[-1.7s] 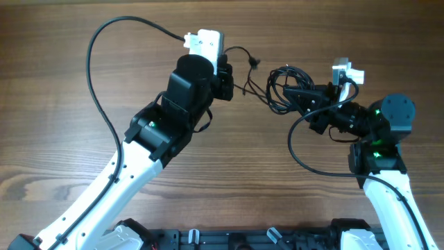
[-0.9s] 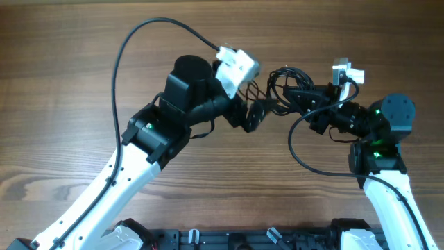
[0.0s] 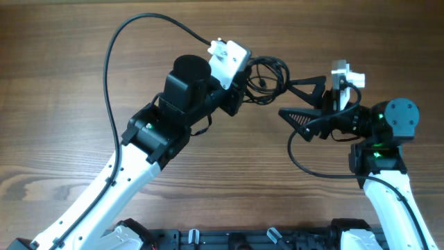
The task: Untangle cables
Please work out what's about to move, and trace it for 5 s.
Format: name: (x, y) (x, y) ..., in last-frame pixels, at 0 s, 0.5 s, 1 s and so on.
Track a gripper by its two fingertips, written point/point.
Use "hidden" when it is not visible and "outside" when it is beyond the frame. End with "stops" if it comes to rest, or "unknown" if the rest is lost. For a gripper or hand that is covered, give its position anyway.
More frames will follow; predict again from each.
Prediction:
tangled black cable bundle: (264, 81) (267, 74) (271, 72) (278, 83) (286, 94) (248, 47) (274, 66) (267, 82) (291, 98) (297, 103) (298, 107)
robot's left gripper: (250, 71)/(250, 71) (243, 64)/(243, 64) (255, 63)/(256, 63) (272, 71)/(272, 71) (278, 91)/(278, 91) (237, 46)/(237, 46) (261, 60)/(261, 60) (256, 76)/(256, 76) (284, 93)/(284, 93) (287, 93)/(287, 93) (293, 103)/(293, 103)
robot's right gripper: (280, 110)/(286, 84) (283, 101)/(290, 79) (284, 100)/(287, 83) (286, 97)/(287, 84) (285, 92)/(286, 81) (286, 82)/(290, 78) (293, 92)/(316, 71) (295, 113)/(322, 89) (300, 114)/(325, 86) (301, 112)/(319, 91) (302, 108)/(320, 87)

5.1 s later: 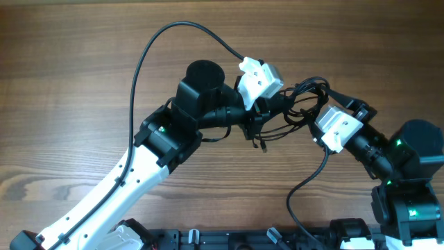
tangled black cable bundle: (298, 108) (295, 108) (283, 97) (270, 85) (272, 95) (273, 104) (288, 72) (286, 71) (280, 78) stops
robot's left gripper: (293, 104)/(293, 104) (297, 104)/(297, 104) (300, 113)/(300, 113) (267, 74)/(267, 74) (265, 75)/(265, 75) (259, 94)/(260, 95) (259, 78)/(278, 109) (267, 70)/(285, 112) (278, 91)/(284, 107) (282, 101)/(282, 101) (273, 86)/(284, 107)
robot's right gripper: (303, 107)/(319, 88) (300, 112)/(315, 92) (309, 95)/(309, 94) (309, 97)/(310, 95) (299, 101)/(338, 78) (281, 111)/(281, 110) (293, 78)/(293, 78) (287, 80)/(287, 80) (282, 88)/(282, 88) (280, 90)/(283, 87) (281, 87)/(282, 87)

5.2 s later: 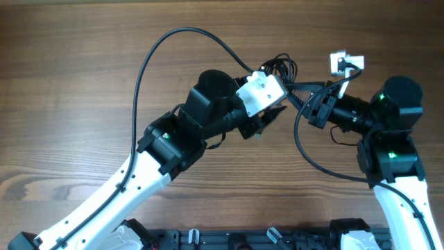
tangled black cable bundle: (277, 81) (271, 85) (273, 85) (270, 89) (274, 87) (273, 87) (260, 75) (241, 50) (263, 72) (275, 80) (273, 80)
robot's left gripper: (274, 87)/(284, 107) (266, 85)/(282, 114) (276, 106)/(277, 107) (268, 93)/(278, 110) (269, 99)/(271, 102) (259, 90)/(259, 90) (236, 75)/(236, 76) (218, 49)/(219, 49) (241, 69)/(241, 69) (258, 77)/(258, 77) (258, 71)/(258, 71)
robot's right gripper: (281, 87)/(282, 87) (277, 98)/(277, 97) (277, 99)/(277, 98) (274, 98)/(274, 97) (274, 100)/(274, 99) (273, 102)/(273, 102) (272, 92)/(272, 91) (274, 88)/(278, 84) (273, 90)/(276, 82) (272, 100)/(273, 89) (267, 101)/(267, 101)

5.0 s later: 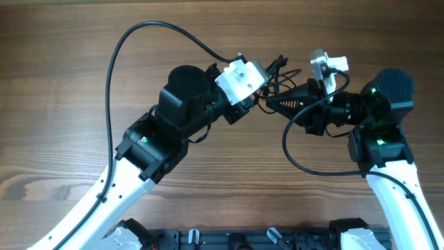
tangled black cable bundle: (275, 82) (242, 59) (251, 64) (273, 81) (278, 90) (275, 93) (273, 96) (273, 102) (275, 104) (274, 106) (276, 111)
robot's left gripper: (259, 72)/(260, 72) (229, 56)/(229, 56) (244, 60)/(245, 60) (272, 79)/(272, 79) (222, 80)/(254, 78) (207, 77)/(247, 76) (190, 72)/(231, 72) (225, 80)/(249, 121) (265, 97)/(267, 138) (258, 74)/(266, 113) (267, 95)/(267, 96)
robot's right gripper: (267, 102)/(267, 101) (270, 88)/(272, 87) (267, 91)/(272, 84) (268, 92)/(269, 91) (269, 90)/(269, 90) (269, 88)/(269, 88) (273, 95)/(273, 94) (273, 113)/(273, 112) (273, 116)/(273, 115) stops

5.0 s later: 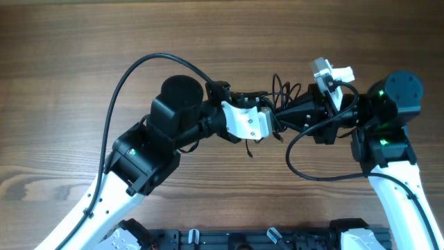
tangled black cable bundle: (276, 111) (269, 107) (256, 84) (256, 84) (265, 90) (262, 88) (268, 88) (272, 91) stops
robot's left gripper: (267, 95)/(267, 96) (259, 87)/(259, 87) (237, 60)/(238, 60) (234, 70)/(234, 71) (244, 82)/(244, 82) (241, 80)/(241, 80) (259, 85)/(260, 85) (259, 91)/(259, 92) (269, 98)/(269, 99) (247, 77)/(248, 77) (261, 84)/(261, 84)
robot's right gripper: (272, 117)/(271, 116) (279, 129)/(271, 97) (277, 99)/(281, 84) (283, 129)/(277, 91) (283, 126)/(278, 86) (284, 122)/(281, 83) (284, 124)/(281, 83) (284, 121)/(281, 79) (282, 117)/(280, 76) stops

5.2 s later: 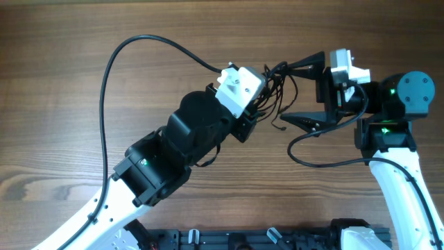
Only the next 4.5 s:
tangled black cable bundle: (274, 90) (273, 89) (274, 85) (280, 77) (273, 79) (263, 91) (274, 108) (284, 124) (288, 133) (283, 122)
robot's left gripper: (262, 87)/(262, 87) (268, 85)/(269, 85) (254, 70)/(254, 70) (281, 88)/(281, 88) (263, 74)/(263, 74) (256, 83)/(257, 83) (283, 110)/(283, 110) (281, 111)/(281, 111) (286, 120)/(286, 120) (280, 109)/(280, 109)
robot's right gripper: (281, 115)/(281, 71) (280, 110)/(281, 67) (282, 118)/(278, 78) (280, 108)/(280, 71) (281, 105)/(282, 65) (294, 90)/(296, 59) (309, 84)/(307, 66) (315, 65)/(317, 63) (305, 114)/(324, 89) (302, 108)/(315, 94)

